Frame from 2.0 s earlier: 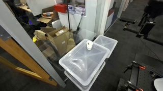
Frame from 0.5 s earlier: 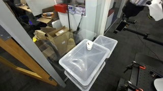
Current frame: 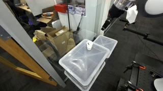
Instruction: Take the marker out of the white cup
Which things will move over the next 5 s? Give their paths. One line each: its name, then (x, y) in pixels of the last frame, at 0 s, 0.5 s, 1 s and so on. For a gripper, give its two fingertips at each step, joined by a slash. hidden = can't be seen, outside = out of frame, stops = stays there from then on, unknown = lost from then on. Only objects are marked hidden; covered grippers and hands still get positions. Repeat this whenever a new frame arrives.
gripper: (107, 23)/(103, 29) (101, 23)/(96, 28) (99, 27)/(94, 31) (100, 30)/(95, 34) (100, 33)/(96, 37) (100, 33)/(96, 37) (99, 36)/(95, 40) (99, 38)/(95, 41) (95, 39)/(92, 42) (93, 40)/(90, 42) (91, 41)/(89, 43)

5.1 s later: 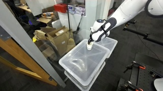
marker with black cap: (89, 45) (89, 45) (89, 45) (89, 45) (89, 45) (91, 44) (93, 43) (93, 41) (92, 38) (89, 38) (88, 39)
gripper: (91, 41)/(89, 43) (91, 42)/(89, 44) (90, 42)/(88, 44) (90, 42)/(88, 44) (89, 43)/(88, 44) (91, 42)/(90, 43) (93, 40)/(92, 41) (93, 38)/(92, 39) (92, 35)/(91, 36) (89, 35)/(88, 36) (87, 37)/(87, 38)

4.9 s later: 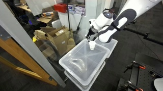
marker with black cap: (87, 38) (89, 41) (91, 44) (92, 45) hidden hidden hidden hidden hidden hidden hidden
gripper: (87, 36)/(87, 37) (88, 40)/(88, 42) (90, 43)/(90, 44) (91, 43)/(91, 44) (90, 42)/(91, 44) (89, 43)/(89, 44) (87, 44)/(88, 45) (86, 46)/(87, 47) (85, 48)/(87, 49) (85, 48)/(87, 49) (84, 51)/(86, 52)

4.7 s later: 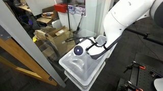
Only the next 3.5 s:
gripper: (85, 50)/(86, 50) (84, 52)/(86, 53) (83, 55)/(85, 55) (82, 56)/(84, 57) (79, 55)/(85, 58) (79, 53)/(85, 57) (81, 50)/(86, 55) (84, 47)/(87, 54)

